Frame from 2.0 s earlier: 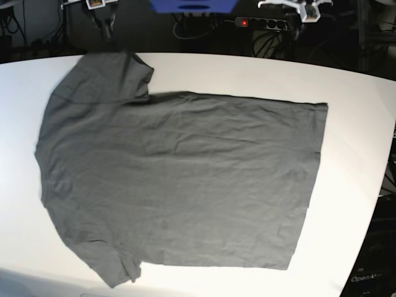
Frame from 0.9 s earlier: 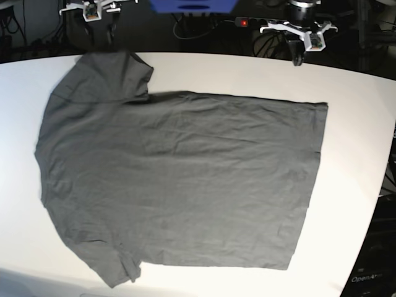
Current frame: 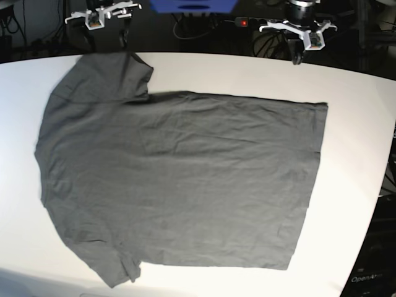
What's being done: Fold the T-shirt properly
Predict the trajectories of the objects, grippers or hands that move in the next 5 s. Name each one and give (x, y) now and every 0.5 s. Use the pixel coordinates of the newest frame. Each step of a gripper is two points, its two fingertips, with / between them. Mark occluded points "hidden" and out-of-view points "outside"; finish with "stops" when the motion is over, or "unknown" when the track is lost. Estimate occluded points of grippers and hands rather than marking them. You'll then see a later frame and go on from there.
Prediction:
robot's left gripper: (294, 64)/(293, 64) (294, 64)/(293, 64) (294, 64)/(293, 64) (295, 64)/(293, 64) (295, 64)/(294, 64) (295, 63)/(293, 63) (294, 61)/(293, 61) (294, 59)/(293, 59) (294, 55)/(293, 55) stops
robot's right gripper: (119, 47)/(93, 50) (120, 50)/(94, 53) (108, 57)/(106, 57) (104, 44)/(103, 44) (103, 39)/(102, 39) (101, 42)/(80, 40) (109, 46)/(90, 44) (101, 52)/(84, 51) (100, 57)/(83, 56) (97, 55)/(92, 54) (96, 54)/(93, 54)

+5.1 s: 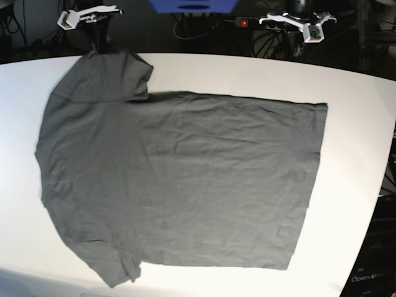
robot's left gripper: (294, 55)/(293, 55) (294, 56)/(293, 56) (294, 55)/(293, 55) (294, 54)/(293, 54) (309, 67)/(308, 67) (338, 91)/(337, 91) (341, 104)/(340, 104) (339, 101)/(338, 101) (350, 108)/(346, 108) (359, 112)/(331, 114) (336, 118)/(309, 119)
robot's right gripper: (95, 54)/(94, 54) (81, 58)/(80, 58) (80, 56)/(80, 56) (80, 51)/(79, 51) (74, 57)/(73, 57) stops

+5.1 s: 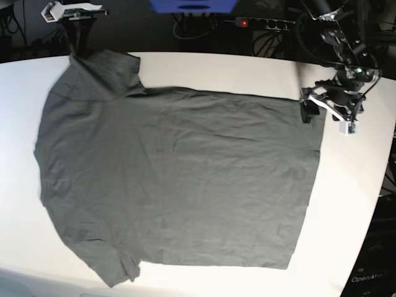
grey T-shirt: (169, 170) (169, 170) (169, 170) (169, 169) (169, 168) (168, 167) (170, 165) (172, 166) (172, 176) (171, 187) (171, 194)
robot's left gripper: (332, 120)/(305, 120) (327, 119)/(300, 120) (322, 112)/(296, 113) (311, 106)/(301, 106) (306, 104)/(304, 104) (305, 102)/(302, 102) (307, 94)/(304, 94) (317, 104)/(314, 104) (322, 129)/(320, 128) (324, 157)/(322, 157) (321, 180)/(318, 180)
robot's right gripper: (73, 55)/(73, 55) (73, 54)/(73, 54) (73, 54)/(73, 54) (73, 55)/(73, 54) (74, 54)/(73, 54) (74, 54)/(73, 54) (71, 79)/(70, 79) (63, 100)/(62, 101) (63, 130)/(62, 130) (65, 161)/(64, 161) (66, 179)/(65, 179)

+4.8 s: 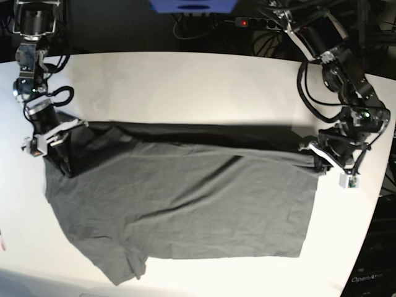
grey T-shirt: (171, 192) (170, 197) (170, 199) (169, 200) (169, 202) stops
robot's left gripper: (321, 168)/(318, 168) (318, 187)/(316, 187) (304, 198)/(302, 198) (314, 200)/(311, 200) (316, 212)/(313, 212) (316, 210)/(314, 210) (316, 206)/(313, 206) (308, 213)/(306, 213) (312, 212)/(310, 212) (316, 212)/(312, 211) (325, 208)/(303, 206)
robot's right gripper: (67, 174)/(66, 174) (62, 184)/(60, 185) (65, 196)/(63, 196) (78, 207)/(77, 207) (77, 209)/(75, 209) (73, 215)/(71, 216) (68, 219)/(67, 219) (66, 218)/(64, 218) (75, 211)/(70, 212) (80, 197)/(66, 200) (62, 189)/(60, 189)

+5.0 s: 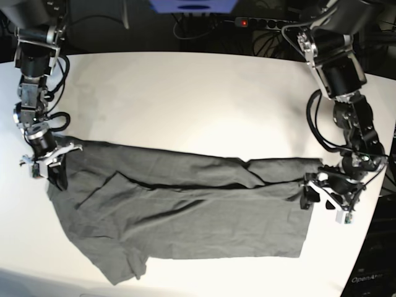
robot's left gripper: (325, 208)/(303, 206) (314, 193)/(292, 191) (307, 186)/(286, 184) (294, 193)/(293, 193) (290, 184)/(289, 184) (291, 191)/(290, 191) (296, 204)/(295, 204) (300, 189)/(299, 188) (298, 183)/(297, 182) (300, 185)/(299, 184) (300, 187)/(299, 186)
robot's right gripper: (62, 189)/(60, 189) (72, 172)/(71, 172) stops

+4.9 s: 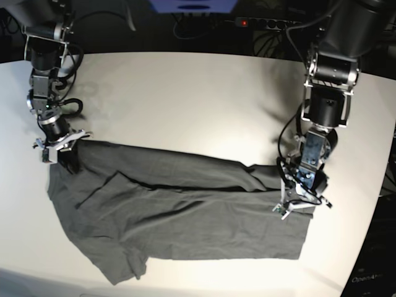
robot's left gripper: (300, 186)/(299, 185) (297, 193)/(296, 193) (302, 194)/(301, 194) (298, 192)/(298, 192) (301, 185)/(300, 185) (298, 207)/(297, 207) (299, 214)/(299, 213) (295, 201)/(290, 192) (285, 206)/(279, 195) (276, 204)/(271, 192) (271, 201)/(267, 190)

